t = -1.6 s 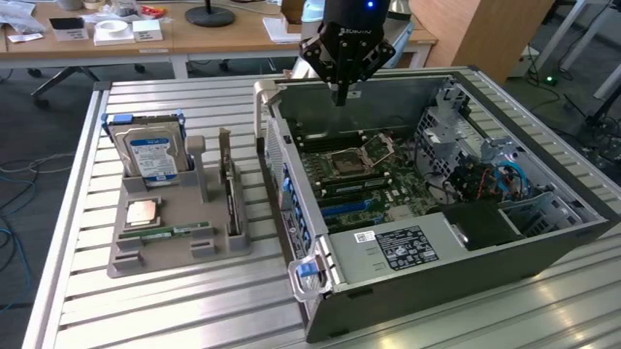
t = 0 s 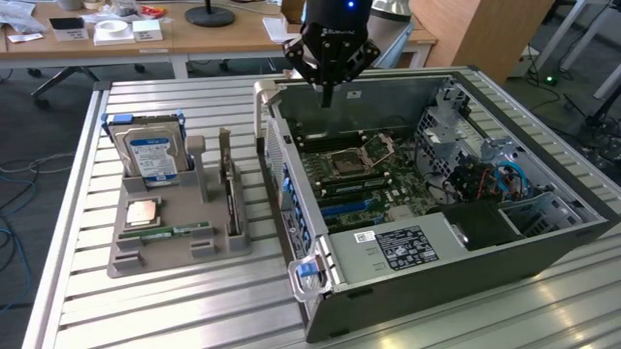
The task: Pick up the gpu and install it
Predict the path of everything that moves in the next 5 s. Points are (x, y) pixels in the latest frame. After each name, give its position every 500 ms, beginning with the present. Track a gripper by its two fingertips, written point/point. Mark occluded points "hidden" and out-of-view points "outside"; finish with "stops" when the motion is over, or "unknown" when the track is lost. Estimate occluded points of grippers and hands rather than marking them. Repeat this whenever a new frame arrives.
gripper: (324, 102)/(323, 102) (317, 103)/(317, 103) (312, 104)/(311, 104) (308, 104)/(308, 104) (303, 105)/(302, 105) (299, 105)/(299, 105) (298, 106)/(297, 106) (292, 106)/(292, 106) stops

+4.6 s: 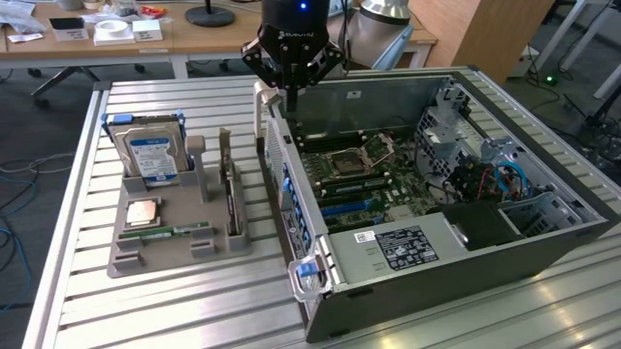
gripper: (289, 107)/(289, 107) (288, 107)/(288, 107) (286, 107)/(286, 107) (283, 107)/(283, 107) (281, 108)/(281, 108) (279, 108)/(279, 108) (276, 108)/(276, 108) (274, 108)/(274, 108) stops

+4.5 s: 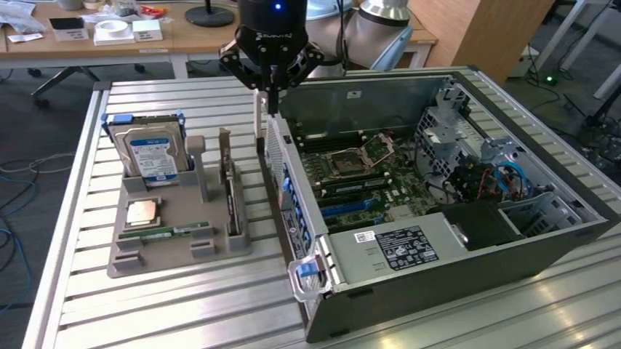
gripper: (272, 109)/(271, 109) (271, 109)/(271, 109) (270, 109)/(270, 109) (270, 109)/(269, 109) (268, 109)/(268, 109) (265, 109)/(265, 109) (260, 110)/(260, 110) (253, 111)/(253, 111) (247, 112)/(247, 112) (243, 112)/(242, 112) (236, 113)/(236, 113)

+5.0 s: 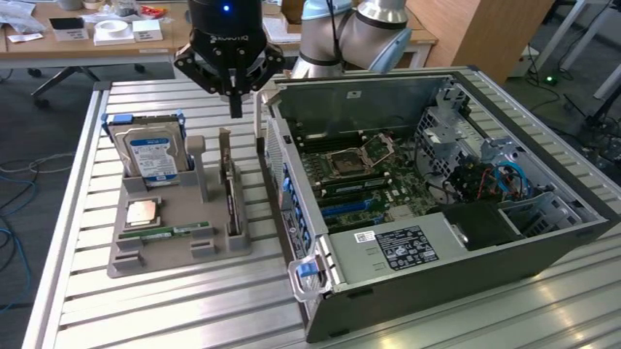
gripper: (236, 113)/(236, 113) (232, 114)/(231, 114) (230, 114)/(229, 114) (226, 115)/(226, 115) (225, 115)/(224, 115) (225, 115)/(224, 115) (225, 116)/(224, 116) (226, 119)/(225, 119) (226, 124)/(226, 124) stops

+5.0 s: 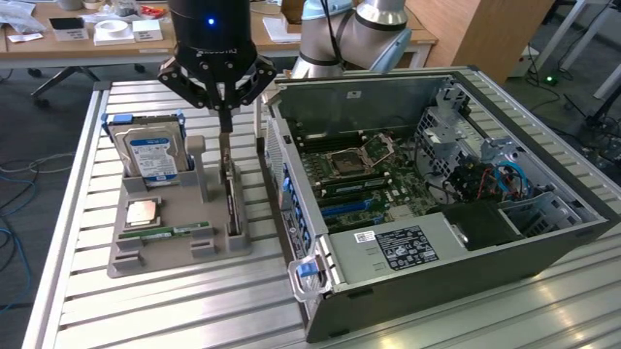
gripper: (227, 128)/(227, 128) (224, 128)/(223, 128) (220, 129)/(219, 129) (219, 129)/(219, 129) (219, 129)/(218, 129) (219, 129)/(218, 129) (219, 129)/(218, 129) (225, 129)/(212, 130) (231, 128)/(205, 130) (233, 129)/(204, 131) (234, 134)/(205, 136)

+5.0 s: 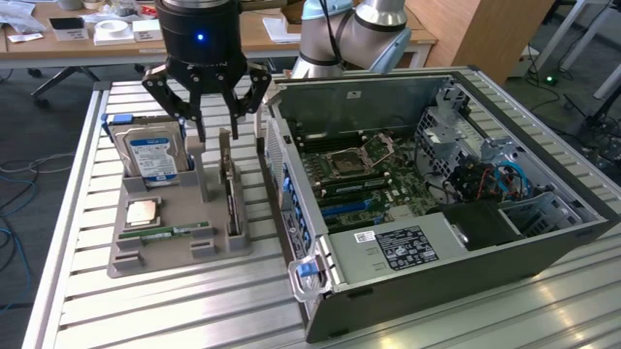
gripper: (234, 134)/(205, 136) (234, 138)/(205, 140) (234, 138)/(205, 140) (234, 139)/(205, 141) (234, 141)/(206, 143) (234, 142)/(206, 144) (234, 143)/(206, 145) (235, 146)/(207, 148) (235, 149)/(207, 151) stops

